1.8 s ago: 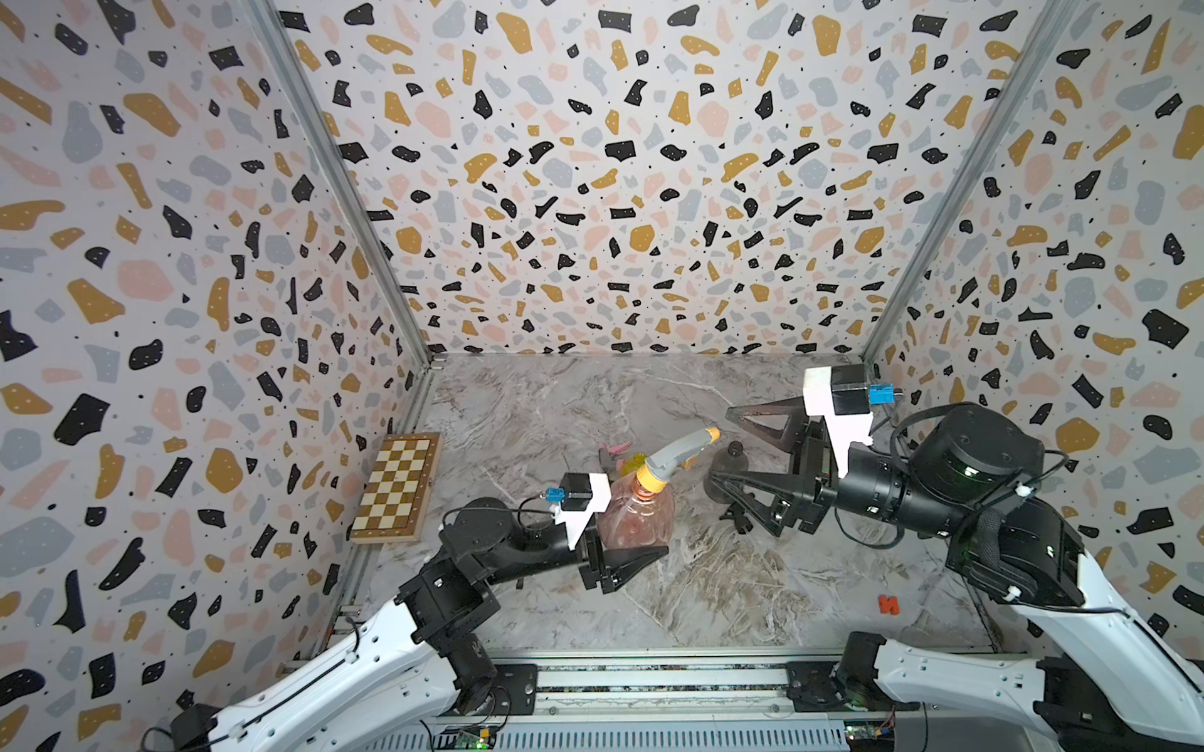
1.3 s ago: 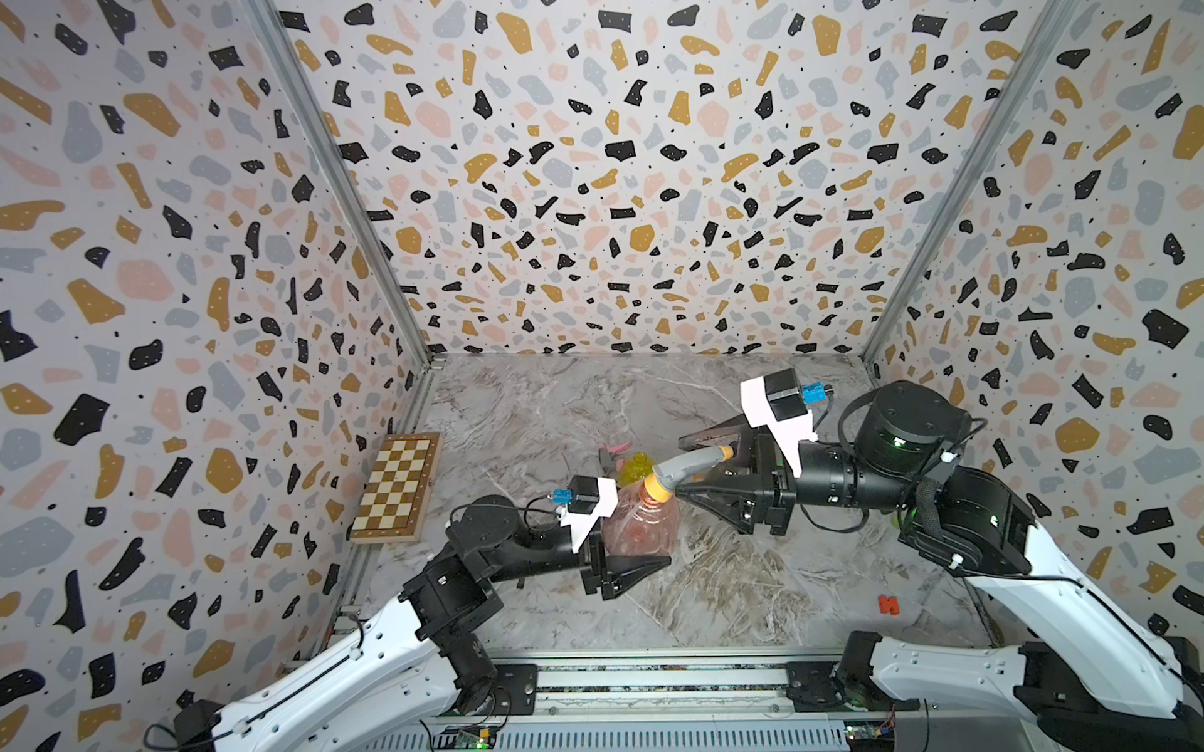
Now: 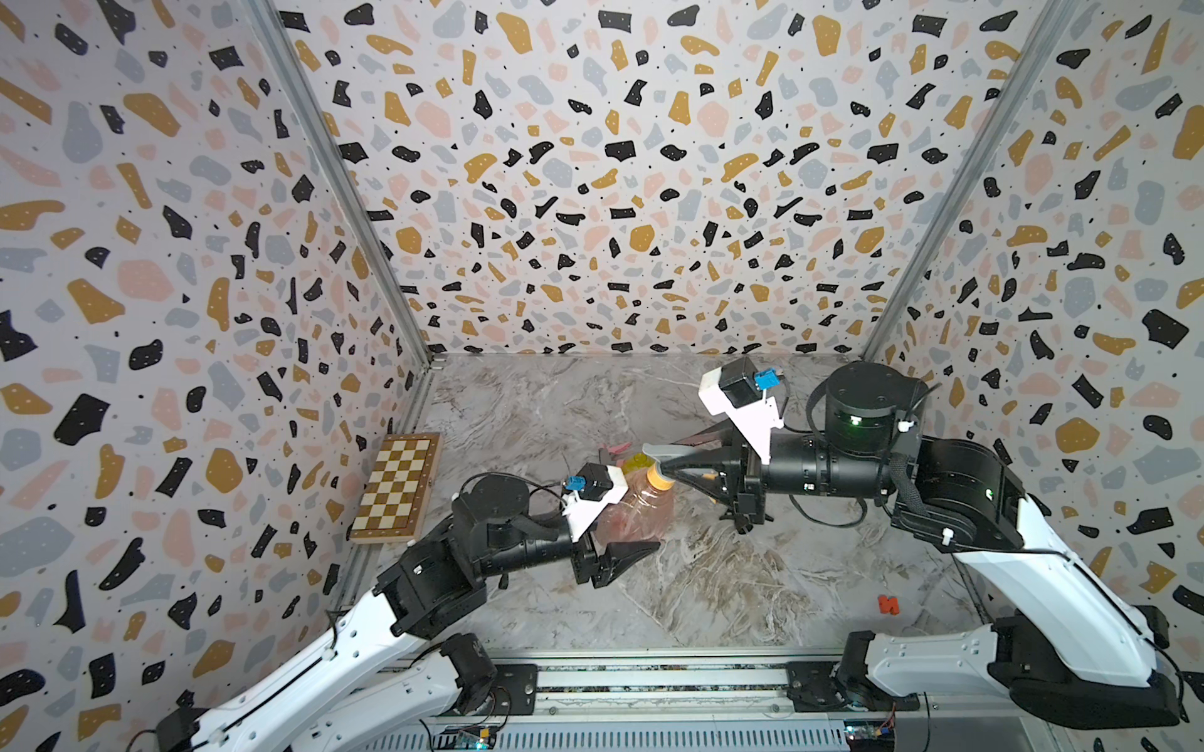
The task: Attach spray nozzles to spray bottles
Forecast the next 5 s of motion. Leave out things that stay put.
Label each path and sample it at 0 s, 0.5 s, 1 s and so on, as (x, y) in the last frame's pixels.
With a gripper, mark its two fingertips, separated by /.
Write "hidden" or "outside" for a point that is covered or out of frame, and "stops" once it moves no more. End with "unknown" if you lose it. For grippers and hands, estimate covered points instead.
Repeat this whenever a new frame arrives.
pink translucent bottle: (636, 509) (625, 489) (622, 487) (623, 484) (624, 479) (620, 471) (624, 471) (631, 479) (633, 487) (642, 511) (652, 538)
grey spray nozzle with orange trigger: (670, 464) (662, 455) (659, 456) (658, 454) (661, 441) (658, 421) (660, 420) (663, 432) (652, 444) (654, 473) (664, 494)
robot's left gripper: (637, 495)/(657, 543) (606, 480)/(637, 518) (594, 484)/(626, 518) (600, 476)/(634, 511) (606, 468)/(640, 503) (607, 452)/(644, 486) (617, 449)/(652, 484) (629, 458)/(661, 494) (630, 459)/(662, 496) (658, 492)/(674, 543) (673, 517)/(678, 572)
robot's right gripper: (657, 472)/(660, 459) (642, 450)/(650, 444) (638, 449)/(647, 449) (644, 440)/(654, 439) (642, 445)/(658, 442) (629, 463)/(659, 451) (653, 492)/(682, 459) (646, 506)/(674, 468) (625, 574)/(646, 518) (696, 508)/(707, 460) (685, 531)/(681, 477)

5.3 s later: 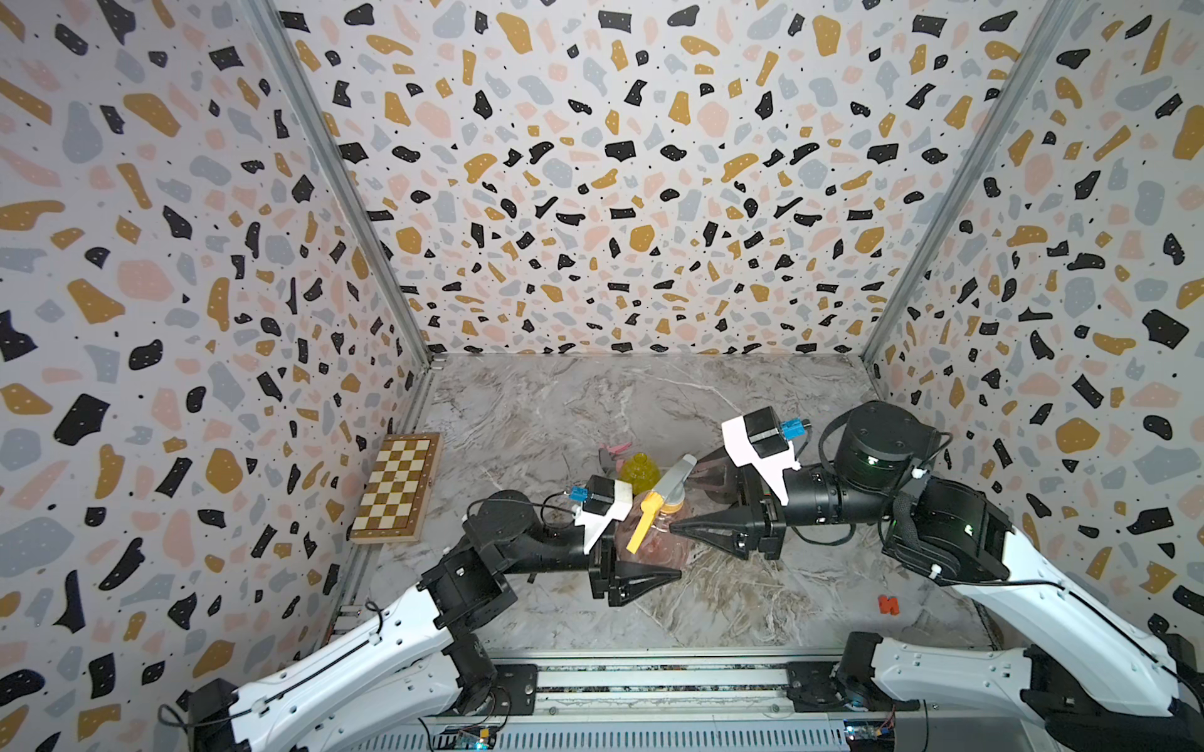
pink translucent bottle: (653, 538) (652, 536) (649, 532) (638, 500) (630, 491) (643, 525) (649, 541) (650, 543) (648, 540) (642, 517) (632, 491)
grey spray nozzle with orange trigger: (664, 494) (662, 493) (657, 489) (655, 470) (643, 461) (649, 478) (660, 496) (658, 499) (654, 494) (647, 477) (645, 461)
robot's left gripper: (673, 517)/(678, 572) (673, 516)/(678, 571) (666, 509)/(675, 564) (642, 477)/(668, 519) (634, 471)/(662, 510) (656, 499)/(669, 553) (669, 520)/(673, 577) (668, 520)/(672, 578) (666, 518)/(672, 575) (653, 493)/(671, 542) (637, 476)/(665, 514)
robot's right gripper: (671, 527)/(668, 482) (668, 517)/(666, 487) (657, 511)/(658, 486) (639, 470)/(651, 456) (640, 483)/(664, 460) (683, 509)/(689, 453) (669, 534)/(663, 487) (650, 533)/(647, 494) (654, 521)/(654, 495) (638, 492)/(645, 471) (631, 461)/(653, 447)

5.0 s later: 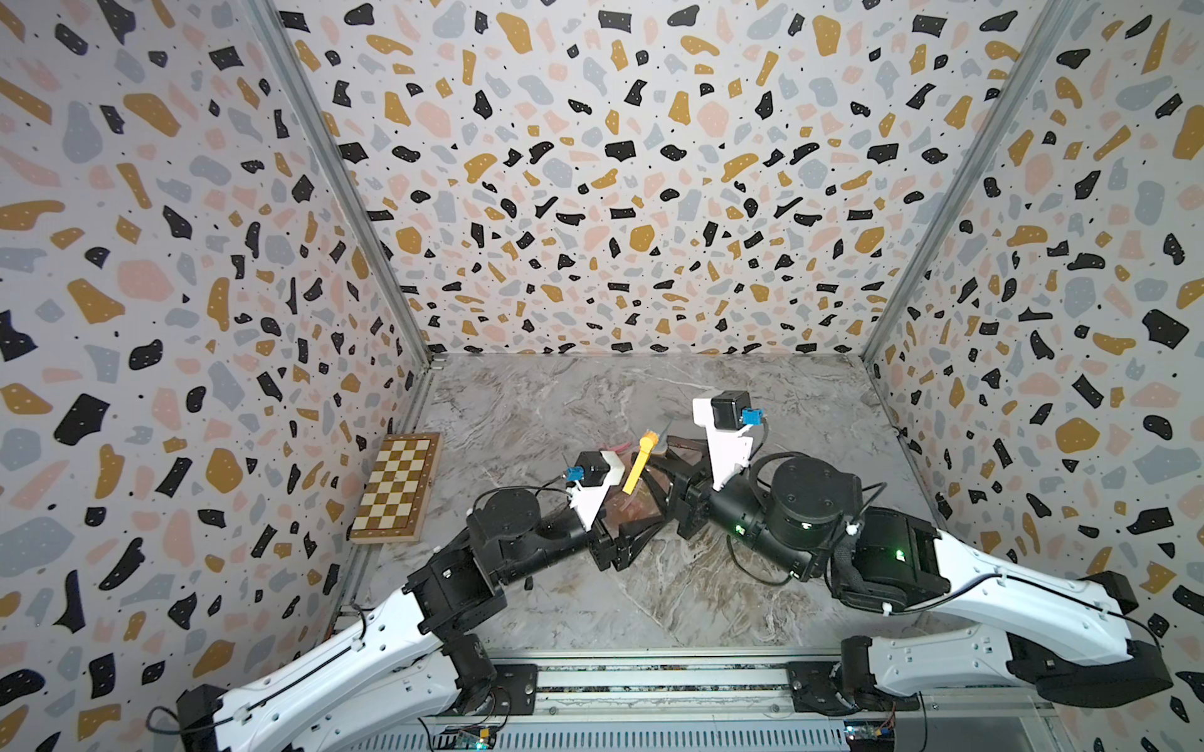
pink translucent bottle: (632, 491) (641, 522) (646, 540) (646, 542) (644, 526) (641, 501) (640, 484) (648, 525) (652, 548) (644, 533) (628, 510)
grey spray nozzle with orange trigger: (645, 461) (653, 478) (658, 492) (655, 494) (652, 481) (651, 461) (648, 446) (663, 485) (663, 503) (651, 474) (639, 457)
robot's left gripper: (637, 476)/(665, 514) (653, 497)/(669, 549) (666, 519)/(672, 576) (666, 517)/(672, 574) (661, 504)/(673, 558) (646, 475)/(672, 515) (636, 464)/(666, 499) (664, 512)/(674, 567) (668, 534)/(670, 591) (652, 504)/(668, 556) (635, 490)/(660, 537)
robot's right gripper: (631, 461)/(653, 447) (669, 507)/(678, 462) (667, 525)/(663, 486) (659, 513)/(657, 489) (645, 502)/(649, 480) (635, 460)/(649, 448) (639, 497)/(667, 467) (696, 512)/(714, 437) (647, 529)/(656, 471) (643, 479)/(649, 465) (632, 457)/(641, 445)

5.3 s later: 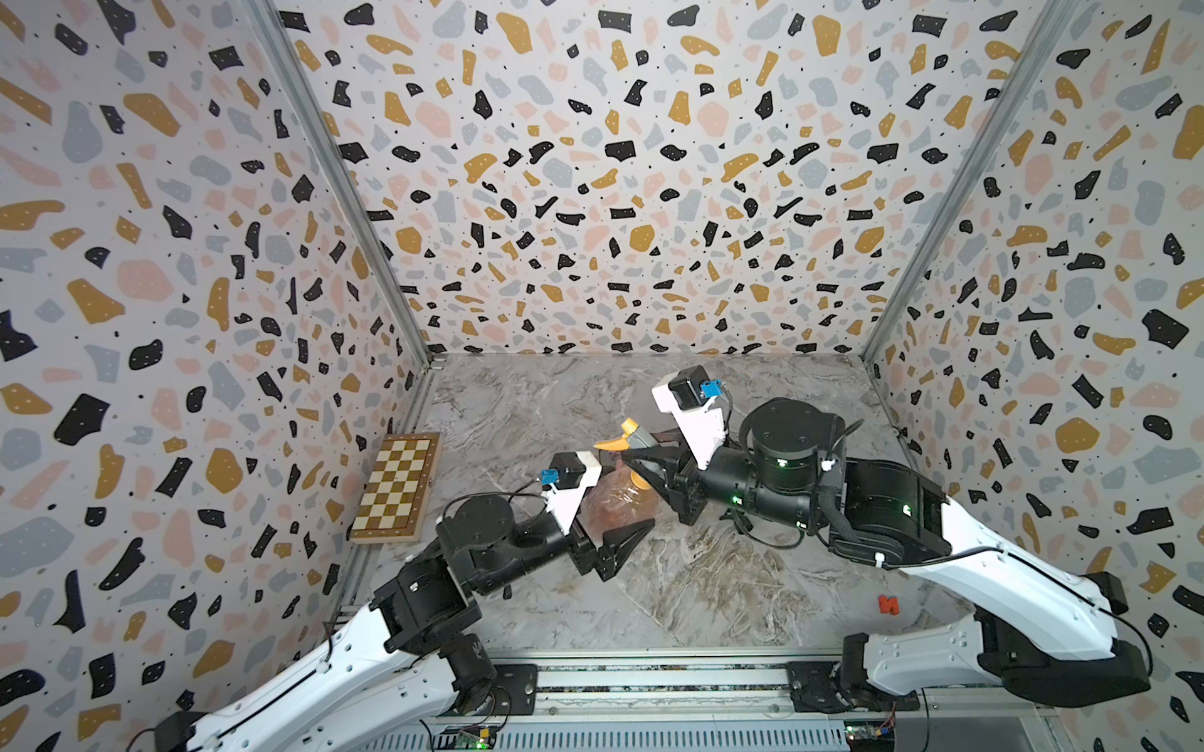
pink translucent bottle: (619, 496) (655, 440) (681, 420) (687, 429) (687, 429) (687, 429) hidden hidden (687, 429) stops
grey spray nozzle with orange trigger: (632, 447) (666, 392) (688, 374) (689, 385) stops
robot's left gripper: (612, 471)/(650, 519) (572, 460)/(619, 494) (551, 467)/(597, 497) (547, 471)/(594, 502) (548, 471)/(594, 501) (544, 472)/(592, 499) (542, 479)/(588, 505) stops
robot's right gripper: (624, 454)/(634, 444) (663, 392)/(673, 388) (684, 373)/(694, 371) (682, 383)/(691, 382) (673, 383)/(700, 378) (652, 383)/(683, 373) (622, 464)/(647, 450) (628, 464)/(647, 454) (629, 466)/(650, 456) (621, 458)/(640, 447) (620, 459)/(635, 451)

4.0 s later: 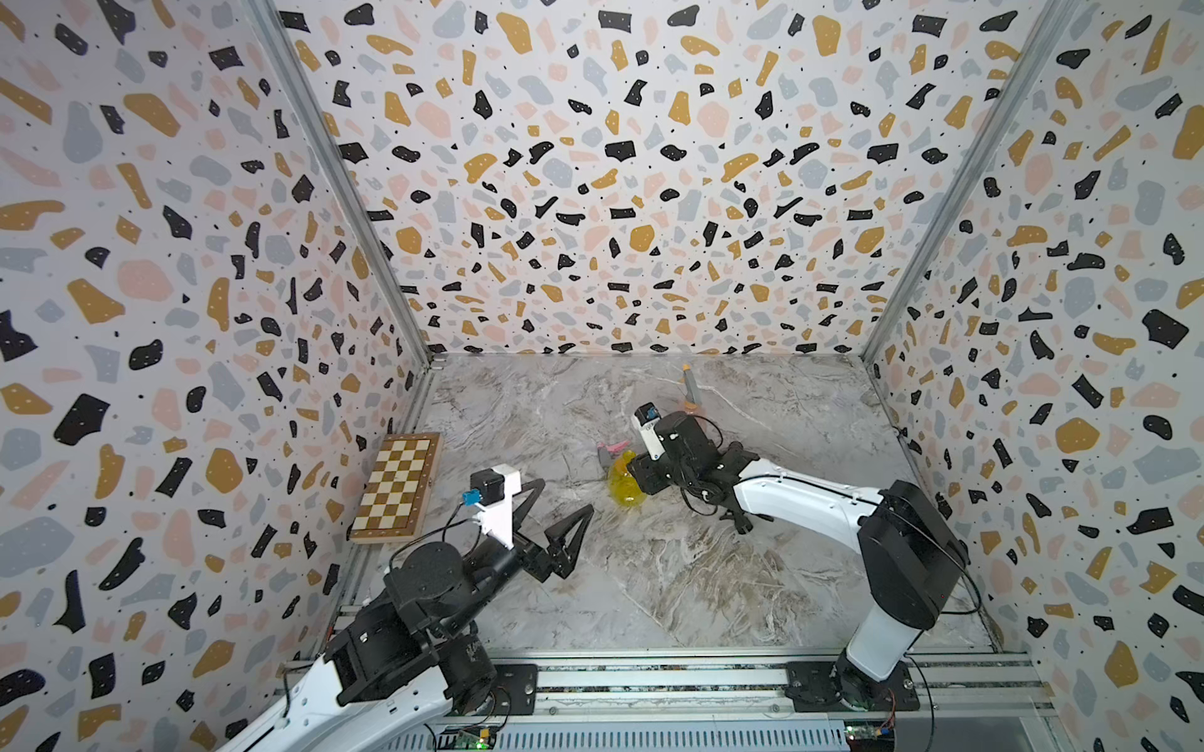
yellow translucent bottle: (628, 478) (628, 478) (627, 479) (635, 491) (655, 520) (672, 556) (648, 564) (632, 562) (612, 550) (589, 534) (570, 524)
robot's left gripper: (545, 482)/(591, 507) (545, 482)/(591, 507) (545, 482)/(591, 507) (545, 483)/(592, 508) (575, 492)/(618, 526) (640, 540)/(653, 601) (646, 552)/(653, 615) (643, 551)/(648, 615) (642, 555)/(646, 612) (629, 554)/(635, 611) (575, 506)/(599, 555)
robot's right gripper: (629, 466)/(650, 456) (621, 458)/(640, 447) (620, 459)/(635, 451) (622, 455)/(632, 450) (652, 453)/(663, 446) (681, 531)/(685, 517) (667, 534)/(667, 517) (652, 528)/(651, 511) (652, 526)/(651, 509) (682, 454)/(698, 425) (623, 487)/(644, 474)

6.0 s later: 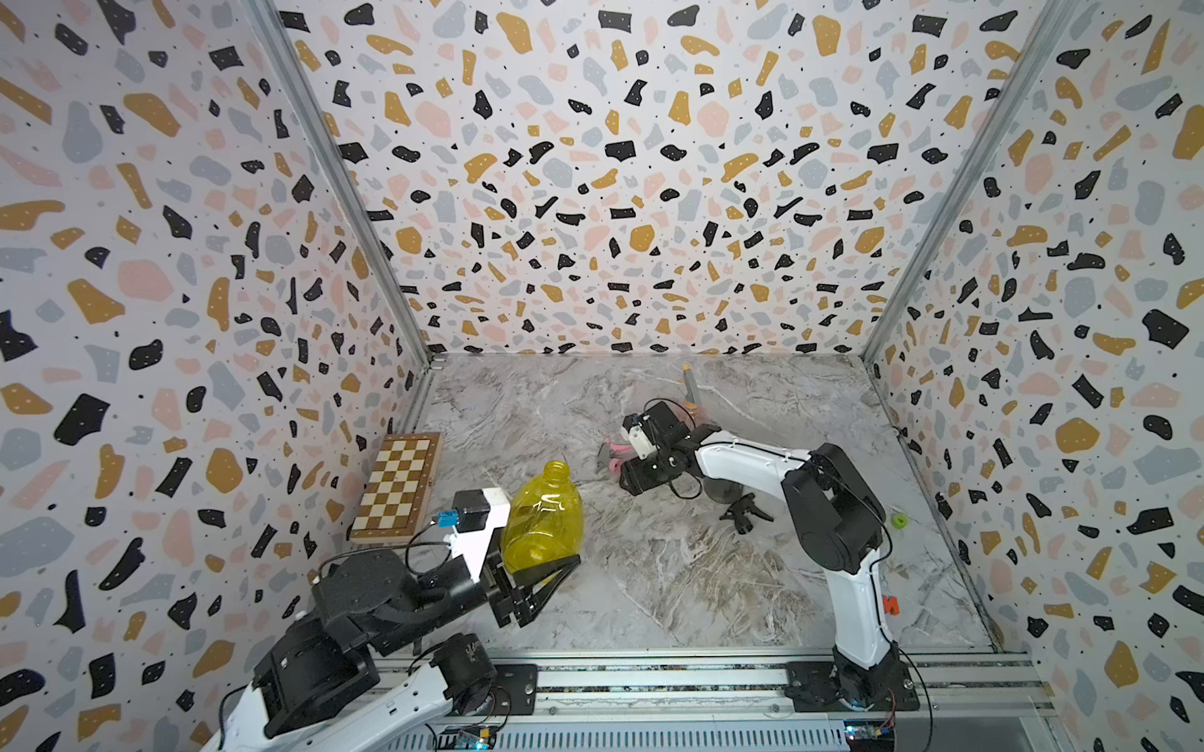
yellow translucent bottle: (542, 521) (540, 520) (539, 519) (543, 518) (566, 516) (590, 514) (628, 517) (671, 528) (681, 538) (678, 540) (670, 534)
grey spray nozzle with pink trigger: (613, 457) (612, 457) (611, 457) (615, 454) (643, 440) (672, 426) (715, 402) (757, 369) (747, 363) (714, 385) (702, 400)
robot's left gripper: (551, 510)/(579, 555) (546, 510)/(577, 551) (545, 508)/(576, 549) (545, 508)/(576, 549) (546, 508)/(578, 548) (559, 504)/(590, 545) (635, 509)/(656, 555) (682, 525)/(693, 577) (692, 533)/(699, 589) (689, 533)/(696, 591) (677, 515)/(688, 573)
robot's right gripper: (621, 484)/(644, 475) (602, 462)/(622, 451) (600, 464)/(619, 451) (602, 459)/(620, 448) (601, 457)/(612, 451) (615, 410)/(627, 404) (707, 413)/(716, 403) (754, 398)/(757, 382) (748, 395)/(747, 377) (719, 418)/(717, 399) (690, 450)/(688, 431)

